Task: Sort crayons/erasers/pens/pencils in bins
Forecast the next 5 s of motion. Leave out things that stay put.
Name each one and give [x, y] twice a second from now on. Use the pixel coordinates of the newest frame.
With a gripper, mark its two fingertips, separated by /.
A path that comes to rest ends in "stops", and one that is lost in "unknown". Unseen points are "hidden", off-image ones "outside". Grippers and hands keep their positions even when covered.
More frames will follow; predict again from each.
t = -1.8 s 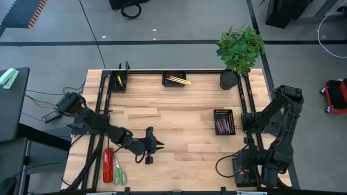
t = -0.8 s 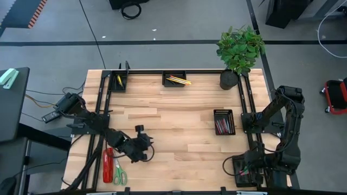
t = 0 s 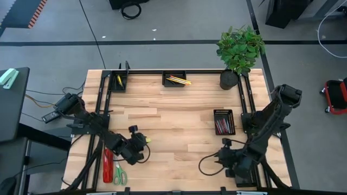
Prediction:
yellow eraser: [147, 140] [148, 139] [148, 139] [149, 139] [155, 138] [162, 137] hidden hidden hidden hidden [161, 136]
robot's left gripper: [146, 137]/[147, 142] [143, 135]/[146, 142] [144, 136]/[146, 142] [146, 134]/[147, 140] [148, 131]/[149, 138] [159, 133]/[160, 139] [170, 136]/[170, 143] [168, 137]/[169, 143] [166, 141]/[166, 142] [160, 139]/[160, 140] [159, 140]/[159, 141]
robot's right gripper: [215, 162]/[215, 157] [214, 163]/[213, 159] [213, 163]/[213, 158] [213, 163]/[213, 158] [212, 161]/[212, 157] [210, 159]/[210, 154] [206, 154]/[206, 150] stops

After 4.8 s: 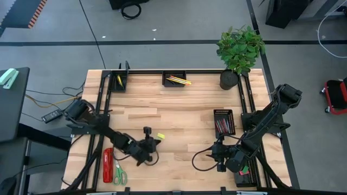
yellow eraser: [161, 136] [162, 136] hidden hidden hidden [163, 137] [170, 139] [173, 141] stops
robot's left gripper: [160, 140]/[160, 141] [161, 134]/[161, 138] [162, 132]/[162, 137] [162, 134]/[162, 137] [163, 136]/[163, 139] [164, 139]/[164, 142] [174, 137]/[173, 140] [174, 140]/[174, 142] [173, 142]/[173, 145] stops
robot's right gripper: [206, 155]/[206, 150] [206, 154]/[206, 150] [204, 152]/[204, 148] [200, 148]/[200, 144] [200, 150]/[200, 145] [200, 149]/[199, 145] [194, 158]/[193, 153] [184, 154]/[182, 151] [173, 150]/[171, 147] [175, 148]/[172, 145] [173, 142]/[171, 139]

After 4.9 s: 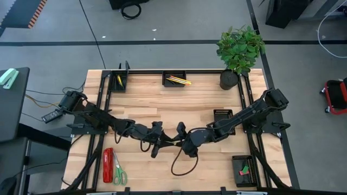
yellow eraser: [173, 142] [173, 143] [173, 145] [178, 149] [195, 155] hidden hidden hidden [237, 172] stops
robot's left gripper: [173, 143]/[173, 145] [173, 143]/[173, 146] [173, 143]/[173, 146] [171, 142]/[170, 146] [163, 138]/[163, 141] [163, 138]/[163, 141] [163, 138]/[163, 141] [163, 139]/[163, 141] [164, 139]/[164, 140] [160, 133]/[160, 133] [156, 122]/[156, 122]
robot's right gripper: [173, 143]/[171, 140] [174, 143]/[171, 139] [173, 145]/[173, 144] [179, 149]/[178, 149] [194, 155]/[194, 155] [224, 158]/[223, 157] [247, 163]/[247, 162] [248, 171]/[248, 169] [236, 165]/[235, 161] [209, 135]/[209, 133] [207, 118]/[207, 117]

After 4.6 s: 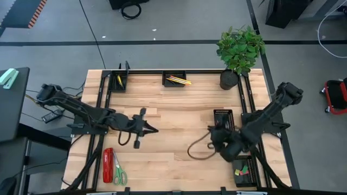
robot's left gripper: [158, 131]/[158, 131] [155, 121]/[155, 121] [142, 117]/[142, 117] [136, 116]/[136, 116] [134, 115]/[134, 115] stops
robot's right gripper: [208, 129]/[208, 127] [206, 119]/[206, 118] [210, 110]/[211, 109] [215, 107]/[215, 107] [214, 110]/[215, 109] [214, 114]/[214, 113] [215, 112]/[215, 111] [216, 107]/[216, 106] stops

